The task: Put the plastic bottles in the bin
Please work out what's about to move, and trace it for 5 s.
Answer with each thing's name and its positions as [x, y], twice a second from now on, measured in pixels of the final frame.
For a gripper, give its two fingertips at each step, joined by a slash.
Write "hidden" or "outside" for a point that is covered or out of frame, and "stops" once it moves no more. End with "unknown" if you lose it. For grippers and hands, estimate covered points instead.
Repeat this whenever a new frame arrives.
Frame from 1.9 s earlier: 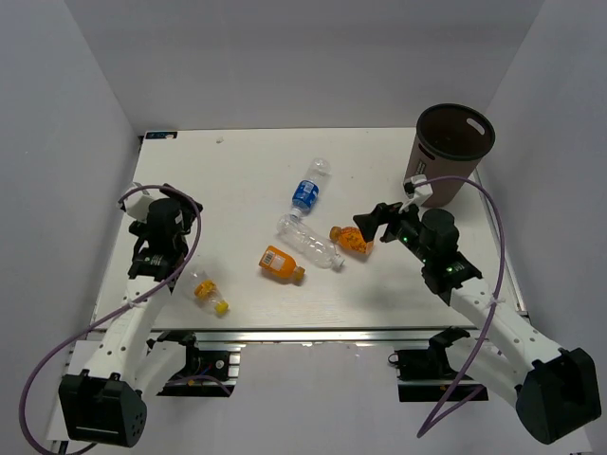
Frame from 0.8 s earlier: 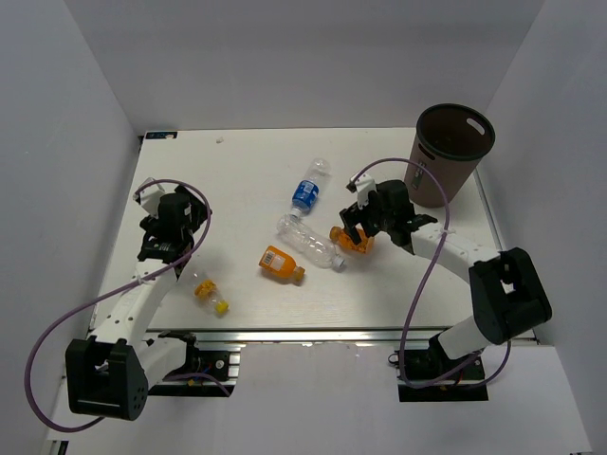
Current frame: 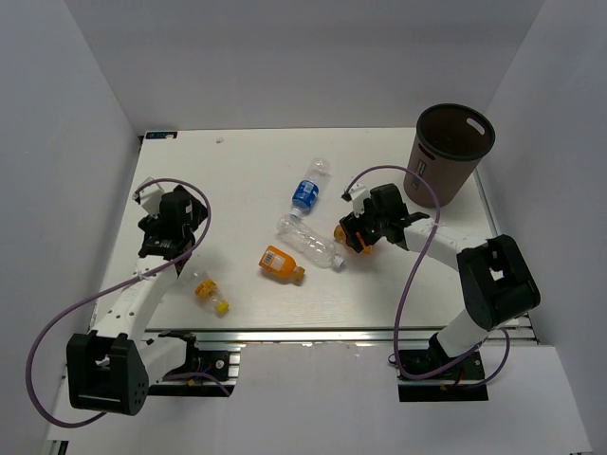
textured orange bottle: [354, 240] [354, 233] [375, 172] [455, 111] [447, 142] hidden [444, 148] stops
clear unlabeled bottle: [310, 243] [310, 243] [310, 243] [310, 243] [310, 243] [310, 243] [310, 243] [310, 243] [311, 243] [321, 238] [332, 197]
robot's left gripper: [172, 227]/[195, 206] [171, 228]/[195, 207] [170, 228]/[194, 207] [170, 228]/[193, 207] [174, 224]/[197, 203] [183, 220]/[205, 200] [183, 221]/[206, 201] [177, 222]/[201, 202] [172, 224]/[195, 203] stops
robot's right gripper: [348, 242]/[363, 228] [348, 241]/[364, 228] [356, 181]/[377, 167] [447, 111]/[476, 113] [434, 127]/[466, 128] [392, 139]/[423, 128] [309, 217]/[323, 192] [295, 239]/[304, 214] [303, 239]/[315, 215] [307, 254]/[320, 234] [314, 209]/[326, 195]

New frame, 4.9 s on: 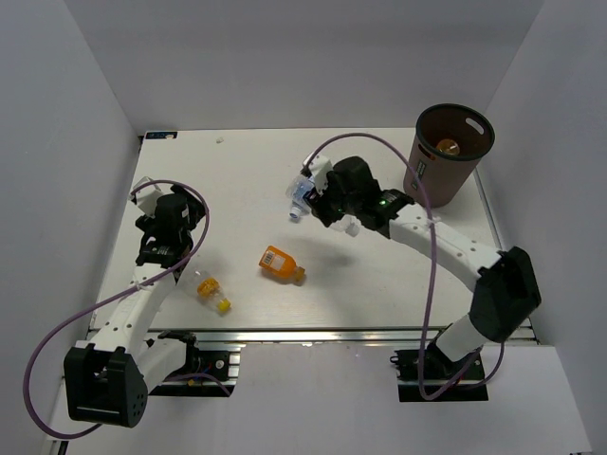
clear unlabeled bottle: [322, 206] [409, 131] [470, 101] hidden [457, 155] stops
robot's left gripper: [170, 222]/[194, 201] [170, 222]/[193, 201] [170, 222]/[193, 201] [180, 227]/[202, 206] [187, 228]/[208, 207] [183, 234]/[205, 212] [181, 241]/[203, 218] stops
robot's right gripper: [313, 212]/[325, 198] [399, 127]/[421, 123] [462, 100]/[485, 103] [431, 122]/[463, 123] [326, 180]/[346, 158] [285, 261]/[290, 234] [273, 270]/[278, 243] [269, 266]/[277, 242] [269, 262]/[274, 247] [270, 261]/[275, 246] [268, 259]/[276, 232]

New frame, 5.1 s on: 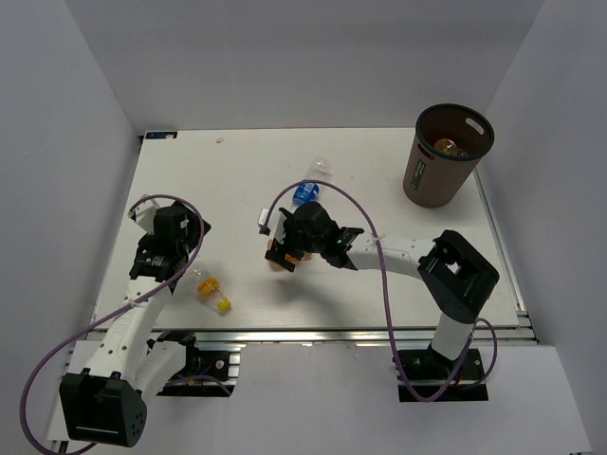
orange bottle with barcode label: [288, 255] [287, 257] [286, 250] [356, 135] [393, 138] [429, 146] [442, 150] hidden [442, 150] stops
clear bottle with blue label: [310, 189] [310, 189] [310, 189] [310, 189] [310, 189] [310, 189] [310, 189] [310, 189] [311, 189] [314, 190] [325, 168]
robot's left gripper: [178, 244]/[200, 221] [181, 243]/[203, 221] [185, 243]/[207, 221] [190, 239]/[211, 218] [191, 239]/[212, 218] [193, 237]/[214, 216] [200, 222]/[222, 203] [272, 187]/[298, 187] [296, 193]/[319, 198] [304, 198]/[316, 201] [312, 180]/[323, 186]
robot's right gripper: [271, 259]/[279, 231] [277, 267]/[280, 240] [275, 260]/[278, 239] [329, 144]/[348, 127] [435, 93]/[460, 93] [432, 108]/[462, 109] [392, 123]/[422, 112] [371, 160]/[398, 149] [375, 161]/[402, 150] [372, 164]/[399, 154] [357, 170]/[377, 159]

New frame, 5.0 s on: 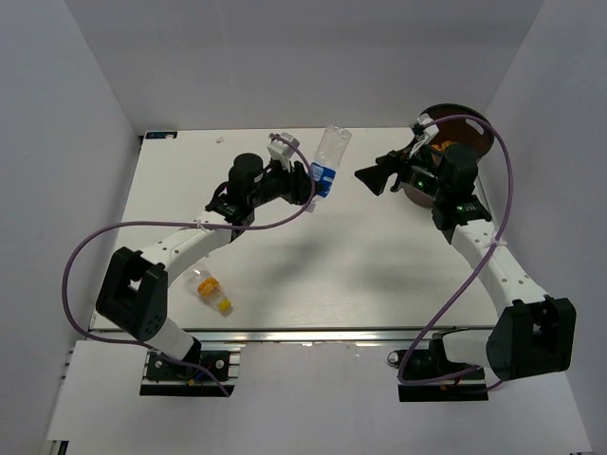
clear bottle with blue label: [325, 168] [335, 181] [340, 186] [342, 187] [342, 187] [368, 159] [436, 90] [459, 114] [452, 131] [447, 136] [447, 134]
robot's left gripper: [314, 180]/[324, 187] [327, 199]/[335, 206] [330, 198]/[338, 208] [332, 200]/[339, 210] [319, 190]/[339, 209] [284, 178]/[313, 186] [224, 187]/[253, 177] [209, 209]/[234, 190] [198, 238]/[221, 216] [190, 243]/[213, 220] [183, 262]/[205, 239]
robot's right gripper: [356, 171]/[375, 159] [346, 176]/[361, 161] [340, 177]/[353, 162] [341, 178]/[349, 166] [341, 177]/[348, 167] [361, 155]/[373, 148] [444, 75]/[470, 73] [464, 95]/[490, 94] [450, 109]/[484, 109] [441, 118]/[475, 116] [452, 81]/[491, 78]

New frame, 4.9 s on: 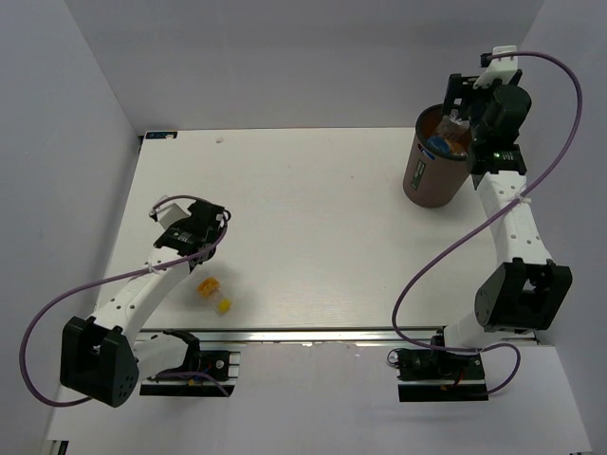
small clear bottle with yellow cap: [209, 290] [210, 289] [214, 284] [236, 230] [279, 187] [295, 189] [299, 189] [299, 188] [321, 169] [444, 109] [503, 96]
robot's left gripper: [184, 255]/[206, 231] [191, 284]/[214, 262] [200, 278]/[218, 262] [226, 222]/[241, 207] [272, 172]/[286, 164] [293, 175]/[302, 171] [297, 174]/[305, 172] [295, 173]/[306, 171] [264, 173]/[284, 165] [195, 178]/[216, 159] [183, 186]/[204, 166]
robot's right gripper: [450, 87]/[487, 84] [439, 87]/[475, 82] [419, 108]/[450, 102] [355, 163]/[372, 145] [321, 184]/[330, 168] [301, 204]/[307, 187] [289, 209]/[293, 197] [288, 202]/[292, 192] [307, 183]/[314, 176] [427, 107]/[445, 107] [495, 96]/[514, 101]

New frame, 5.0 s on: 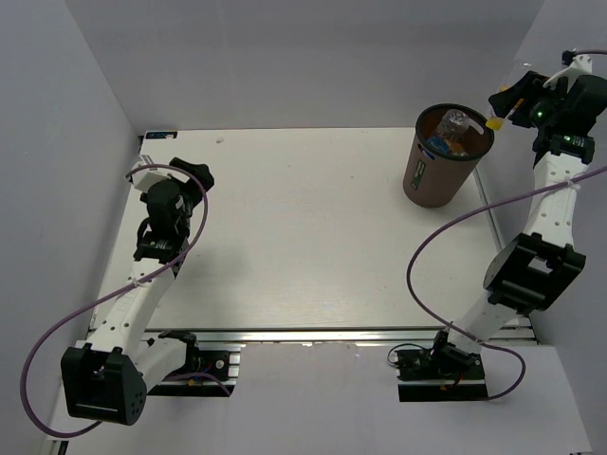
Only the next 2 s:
small clear bottle with yellow cap: [507, 96] [479, 102] [466, 136] [465, 141] [466, 143]
robot's left gripper: [183, 186]/[204, 166] [187, 189]/[207, 169] [184, 188]/[204, 167] [185, 191]/[206, 171] [191, 192]/[215, 175]
robot's right gripper: [493, 97]/[511, 102] [463, 105]/[479, 109] [458, 106]/[484, 112] [454, 119]/[486, 121] [392, 216]/[418, 221]

